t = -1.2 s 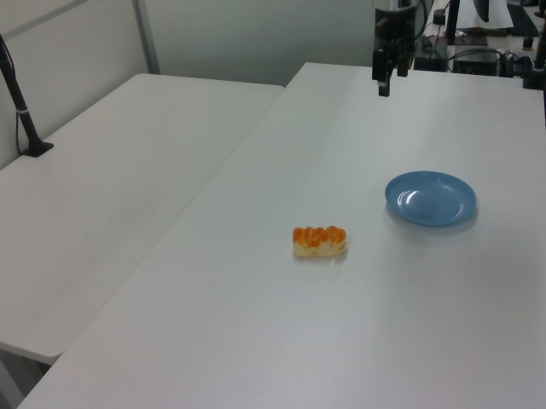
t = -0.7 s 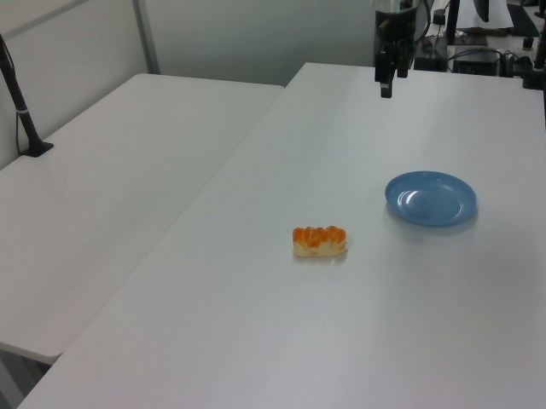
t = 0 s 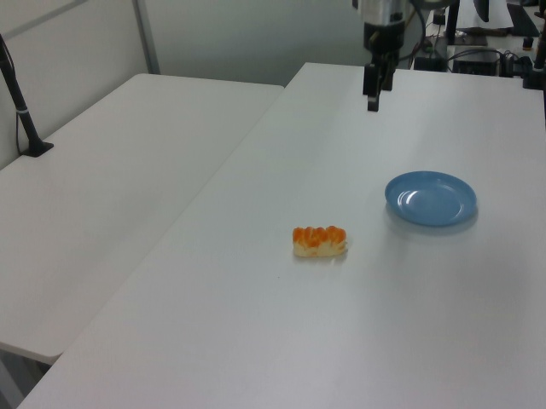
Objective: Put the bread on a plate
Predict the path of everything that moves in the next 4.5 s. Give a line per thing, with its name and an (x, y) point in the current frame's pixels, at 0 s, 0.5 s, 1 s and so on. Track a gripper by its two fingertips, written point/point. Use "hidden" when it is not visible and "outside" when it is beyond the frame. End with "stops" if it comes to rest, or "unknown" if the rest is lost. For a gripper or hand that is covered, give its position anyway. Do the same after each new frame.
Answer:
bread roll with orange top: (320, 241) (320, 241) (320, 241) (320, 241) (314, 231) (343, 174) (393, 166) (416, 185) (429, 199) (431, 201)
gripper: (389, 92)/(375, 110) (351, 148)/(342, 169) (336, 204)/(331, 229) (335, 226)/(332, 252) (328, 234)/(327, 240) (354, 172)/(353, 178) (408, 163)/(408, 167) (428, 179)/(430, 186) (427, 171)/(431, 195) (408, 109)/(400, 130)

